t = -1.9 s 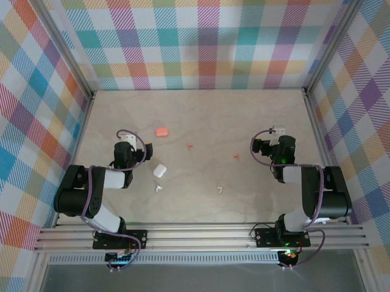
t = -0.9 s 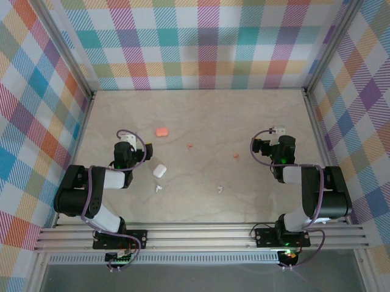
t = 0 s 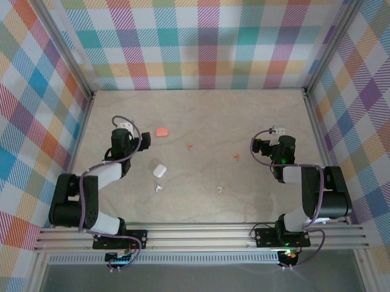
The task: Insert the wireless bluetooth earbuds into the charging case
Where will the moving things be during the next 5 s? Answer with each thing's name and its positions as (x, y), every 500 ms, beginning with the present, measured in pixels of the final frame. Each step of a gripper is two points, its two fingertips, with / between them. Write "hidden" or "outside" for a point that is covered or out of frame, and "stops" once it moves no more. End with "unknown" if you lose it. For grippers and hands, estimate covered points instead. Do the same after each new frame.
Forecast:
pink charging case: (161, 132) (161, 132) (161, 132) (161, 132) (162, 132) (162, 132) hidden hidden hidden (196, 131) (197, 130)
robot's left gripper: (124, 135)/(144, 134) (124, 125)/(144, 120) (154, 129)/(169, 128) (155, 132)/(171, 132) (155, 132)/(170, 131) (156, 134)/(169, 133) (159, 134)/(169, 134) (168, 128)/(178, 130) (190, 131)/(200, 137) (192, 130)/(202, 137) (195, 128)/(205, 136)
robot's right gripper: (256, 138)/(276, 138) (258, 126)/(277, 127) (242, 123)/(257, 125) (226, 130)/(239, 132) (225, 129)/(238, 131) (223, 128)/(236, 131) (221, 127)/(233, 131) (215, 122)/(224, 127) (204, 124)/(212, 130) (199, 131)/(207, 136) (199, 131)/(202, 133)

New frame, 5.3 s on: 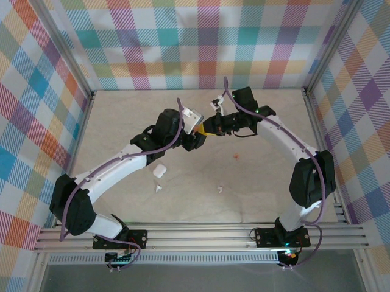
robot's left gripper: (195, 128)/(204, 135) (182, 118)/(200, 131) (180, 128)/(186, 140) (196, 134)/(197, 142) (198, 134)/(198, 136) (193, 129)/(194, 129) (198, 128)/(199, 128) (196, 128)/(200, 132) (191, 131)/(195, 138) (195, 131)/(196, 134) (195, 130)/(197, 133)
robot's right gripper: (200, 131)/(201, 132) (202, 124)/(203, 123) (206, 134)/(206, 132) (202, 140)/(202, 137) (201, 138)/(201, 129) (209, 122)/(213, 120) (201, 124)/(203, 123) (201, 126)/(201, 125) (201, 128)/(201, 126) (199, 129)/(199, 127) (198, 130)/(198, 128)

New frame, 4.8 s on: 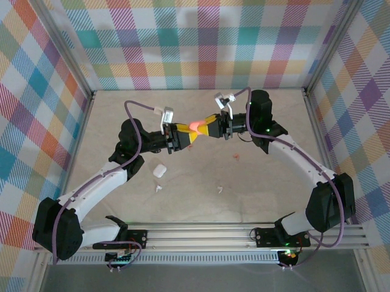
pink charging case: (197, 127) (197, 127) (195, 131) (194, 139) (191, 137) (188, 137) (186, 141) stops
robot's left gripper: (195, 130)/(196, 134) (196, 131)/(197, 132) (194, 136)/(195, 138) (192, 143)/(193, 146) (188, 140)/(190, 143) (185, 142)/(186, 144) (183, 146)/(185, 148) stops
robot's right gripper: (199, 129)/(199, 127) (199, 129)/(198, 127) (198, 129)/(199, 125) (199, 130)/(200, 126) (200, 124)/(206, 120) (225, 126)/(234, 127) (225, 148)/(234, 146) (230, 153)/(238, 151) (231, 155)/(238, 153) stops

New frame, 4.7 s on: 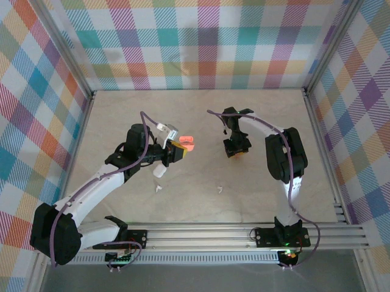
pink charging case: (186, 144) (186, 144) (186, 144) (186, 143) (186, 140) (190, 138) (196, 137) (195, 135) (194, 135) (193, 135) (193, 139)
pink earbud: (236, 156) (236, 156) (236, 157) (235, 150) hidden hidden hidden (198, 128) (197, 129) (196, 130) (197, 133)
robot's left gripper: (184, 148)/(186, 150) (184, 148)/(186, 150) (184, 148)/(186, 150) (184, 148)/(186, 150) (184, 146)/(186, 147) (187, 142)/(189, 143) (195, 142)/(197, 144) (194, 141)/(196, 143) (192, 140)/(194, 142) (192, 140)/(194, 142) (192, 143)/(194, 146)
robot's right gripper: (232, 156)/(239, 154) (233, 157)/(239, 155) (233, 157)/(238, 156) (233, 152)/(237, 151) (231, 135)/(234, 135) (223, 125)/(226, 124) (212, 121)/(214, 120) (201, 126)/(203, 125) (199, 131)/(200, 129) (198, 132)/(199, 130) (198, 137)/(199, 135)

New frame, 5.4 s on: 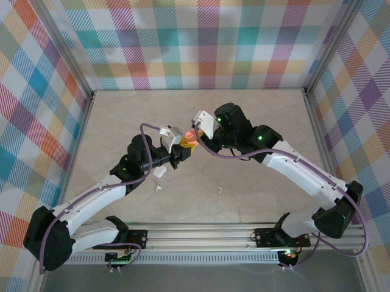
pink charging case: (193, 138) (193, 138) (192, 139) (191, 140) (192, 141) (194, 141) (195, 142) (192, 142) (183, 139) (174, 141) (170, 146)
pink earbud: (196, 134) (194, 134) (194, 133) (193, 136) (194, 139) (197, 142) (197, 143) (195, 142) (186, 139) (178, 141) (173, 146)
robot's left gripper: (192, 142)/(194, 145) (192, 142)/(194, 145) (191, 143)/(193, 145) (190, 144)/(193, 146) (191, 145)/(193, 148) (193, 146)/(195, 149) (194, 147)/(195, 149) (194, 146)/(195, 148) (188, 142)/(191, 145) (171, 148)/(174, 150) (167, 151)/(170, 153)
robot's right gripper: (199, 137)/(200, 135) (198, 135)/(200, 134) (197, 133)/(199, 131) (197, 136)/(198, 134) (197, 139)/(199, 136) (200, 141)/(201, 138) (199, 146)/(201, 140) (198, 146)/(202, 137) (203, 127)/(210, 121) (191, 135)/(199, 133) (190, 141)/(197, 142)

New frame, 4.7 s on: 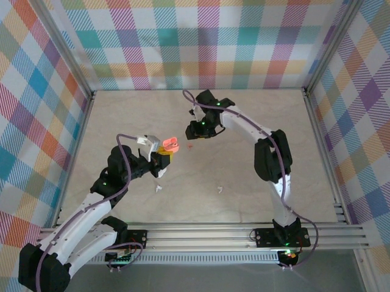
pink charging case: (171, 145) (169, 147) (170, 148) (171, 148) (171, 148) (171, 148) (170, 148) (171, 147) (175, 144) (183, 145) (193, 138)
pink earbud: (174, 145) (172, 147) (174, 147) (174, 147) (174, 147) (174, 147) (174, 147) (174, 146) (178, 143) (187, 144) (197, 137)
robot's left gripper: (169, 150)/(171, 152) (167, 151)/(169, 153) (168, 152)/(170, 154) (169, 152)/(171, 154) (169, 152)/(171, 154) (169, 152)/(171, 154) (168, 152)/(171, 154) (168, 152)/(171, 154) (173, 148)/(175, 150) (181, 149)/(183, 151) (192, 143)/(194, 145)
robot's right gripper: (189, 138)/(196, 138) (190, 143)/(195, 143) (187, 146)/(195, 146) (187, 143)/(194, 143) (187, 144)/(193, 144) (187, 144)/(192, 144) (190, 147)/(193, 146) (190, 144)/(193, 143) (195, 130)/(198, 130) (200, 124)/(203, 124) (200, 117)/(203, 116)

